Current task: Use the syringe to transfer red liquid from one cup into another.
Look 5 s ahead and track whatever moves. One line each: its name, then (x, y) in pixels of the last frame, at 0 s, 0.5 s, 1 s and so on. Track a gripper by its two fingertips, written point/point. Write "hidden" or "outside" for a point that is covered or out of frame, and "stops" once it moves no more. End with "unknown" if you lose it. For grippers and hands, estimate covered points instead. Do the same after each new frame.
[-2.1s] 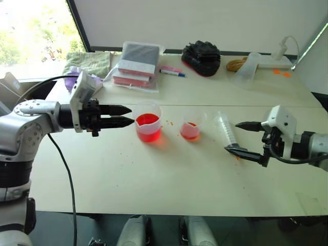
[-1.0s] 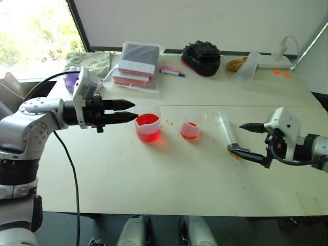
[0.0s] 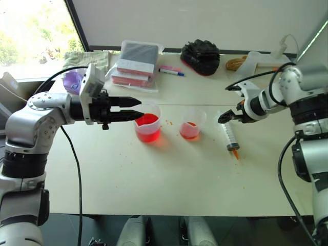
clear syringe with orange tip: (227, 132) (227, 132) (227, 132) (197, 105) (161, 75) (145, 77) (145, 100) (145, 102) stops
left gripper: (145, 114)/(142, 103) (142, 115)/(139, 104) (140, 114)/(137, 103) (130, 96)/(126, 85) (119, 77)/(114, 66) (113, 64)/(108, 53) (118, 66)/(113, 56) (127, 74)/(123, 64) (136, 82)/(133, 73) (145, 87)/(140, 79) (149, 87)/(144, 81)
right gripper: (218, 122)/(231, 113) (218, 128)/(226, 117) (219, 131)/(221, 119) (190, 108)/(196, 98) (154, 83)/(164, 75) (137, 85)/(148, 78) (139, 103)/(149, 96) (139, 107)/(149, 99) stops

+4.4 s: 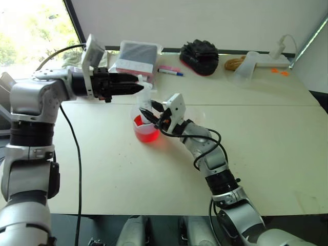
clear syringe with orange tip: (145, 104) (145, 104) (146, 104) (148, 102) (149, 99) (149, 97) (148, 97) (147, 97) (148, 85) (162, 76) (193, 76)
left gripper: (144, 87)/(139, 79) (148, 87)/(143, 80) (152, 87)/(147, 82) (154, 82)/(149, 78) (156, 76)/(151, 72) (156, 73)/(151, 70) (155, 74)/(149, 68) (147, 80)/(139, 69) (128, 75)/(120, 67) (131, 74)/(124, 66) (152, 73)/(147, 65)
right gripper: (139, 108)/(149, 100) (140, 109)/(149, 101) (140, 109)/(150, 101) (141, 107)/(152, 99) (143, 105)/(154, 98) (143, 106)/(154, 99) (143, 107)/(153, 100) (142, 107)/(152, 100) (142, 97)/(153, 89) (154, 89)/(167, 82) (183, 88)/(197, 82)

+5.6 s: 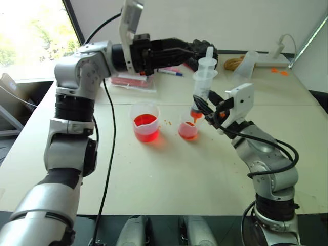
clear syringe with orange tip: (203, 85) (201, 88) (204, 87) (204, 88) (204, 90) (202, 93) (200, 96) (200, 94) (200, 92) (207, 81) (237, 64)
left gripper: (195, 54)/(190, 45) (209, 64)/(204, 53) (222, 67)/(214, 55) (222, 67)/(214, 58) (219, 68)/(213, 62) (217, 72)/(211, 66) (212, 75)/(206, 69) (201, 69)/(195, 63) (190, 63)/(185, 57) (174, 60)/(169, 55) (170, 80)/(165, 74)
right gripper: (193, 95)/(207, 90) (191, 98)/(204, 93) (195, 97)/(208, 92) (194, 97)/(208, 92) (194, 97)/(207, 92) (192, 98)/(206, 93) (191, 100)/(204, 95) (191, 99)/(204, 94) (191, 97)/(204, 92) (198, 88)/(211, 83) (227, 69)/(242, 64)

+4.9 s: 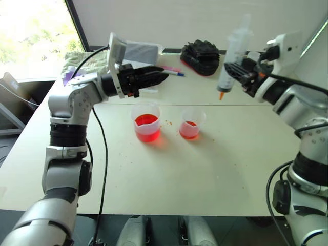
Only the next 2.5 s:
clear syringe with orange tip: (234, 57) (249, 90) (227, 129) (224, 132) (222, 135) (222, 135)
left gripper: (169, 75)/(165, 69) (171, 98)/(167, 93) (164, 106)/(159, 98) (158, 108)/(154, 100) (153, 111)/(149, 103) (140, 117)/(138, 108)
right gripper: (224, 64)/(239, 59) (241, 93)/(253, 85) (220, 128)/(227, 115) (223, 128)/(234, 118) (227, 126)/(243, 119) (223, 139)/(234, 118)

